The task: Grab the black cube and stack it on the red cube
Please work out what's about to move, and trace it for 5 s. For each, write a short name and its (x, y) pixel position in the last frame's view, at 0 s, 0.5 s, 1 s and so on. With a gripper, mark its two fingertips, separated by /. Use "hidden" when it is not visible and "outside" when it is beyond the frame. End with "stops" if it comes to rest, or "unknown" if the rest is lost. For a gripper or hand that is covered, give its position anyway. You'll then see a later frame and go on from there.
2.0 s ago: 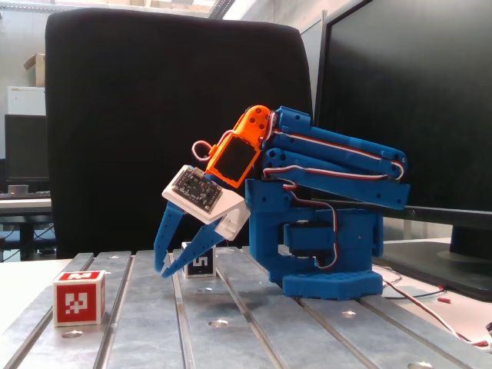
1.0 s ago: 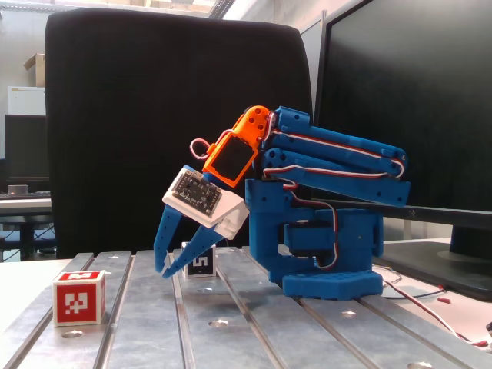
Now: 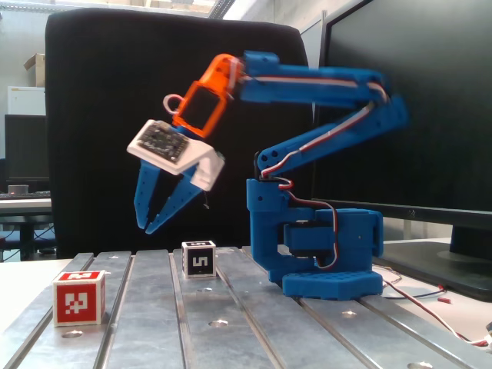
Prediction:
gripper: (125, 228)/(125, 228) (146, 227)/(146, 227) (168, 226)/(168, 226) (190, 237)/(190, 237) (195, 241)/(191, 238) (199, 247)/(190, 241) (201, 256)/(191, 249) (202, 265)/(192, 256) (203, 266)/(193, 258) (203, 268)/(196, 261) (203, 268)/(197, 262)

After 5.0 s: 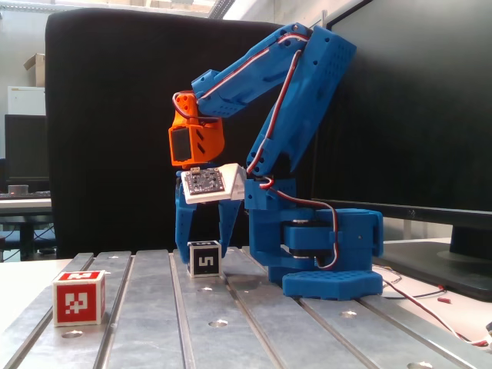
black cube: (204, 259) (204, 259) (202, 259) (203, 259) (203, 259) (203, 259) (188, 248) (172, 236) (139, 219) (111, 223) (103, 220)
gripper: (203, 268)/(197, 262) (203, 268)/(197, 262) (200, 264)/(193, 258) (202, 266)/(195, 261) (202, 266)/(195, 261) (202, 266)/(196, 261) (201, 265)/(195, 260) (175, 246)/(167, 240) (145, 230)/(138, 224) (120, 234)/(123, 229) (106, 232)/(125, 225)

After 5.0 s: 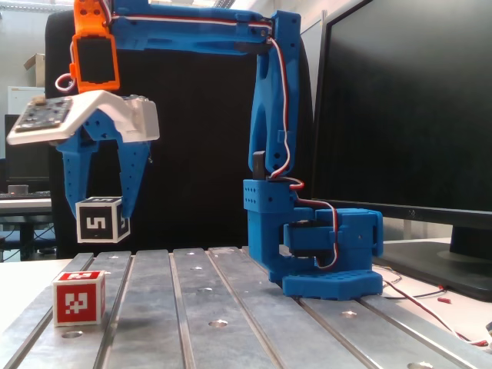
black cube: (103, 220) (99, 210) (91, 218) (87, 233) (83, 238) (79, 254) stops
gripper: (106, 232)/(125, 225) (84, 224)/(122, 220) (60, 224)/(106, 224) (57, 248)/(101, 250) (53, 248)/(95, 252) (48, 266)/(91, 268) (48, 267)/(91, 270) (48, 267)/(91, 270) (49, 267)/(104, 270) (61, 265)/(115, 266) (61, 242)/(115, 246)

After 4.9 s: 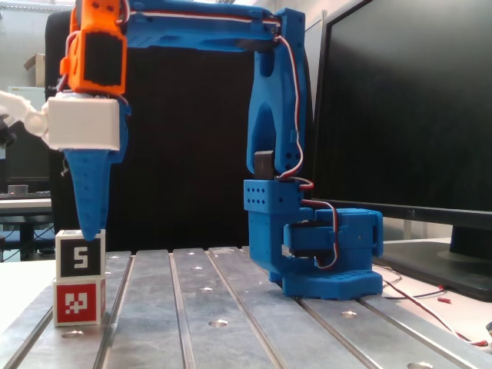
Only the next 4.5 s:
gripper: (60, 248)/(114, 252) (62, 197)/(116, 202) (54, 187)/(113, 192) (75, 200)/(107, 197) (89, 205)/(89, 205) (109, 220)/(109, 220) (120, 221)/(121, 221) (124, 221)/(124, 221) (132, 231)/(132, 231) (138, 257)/(138, 257)

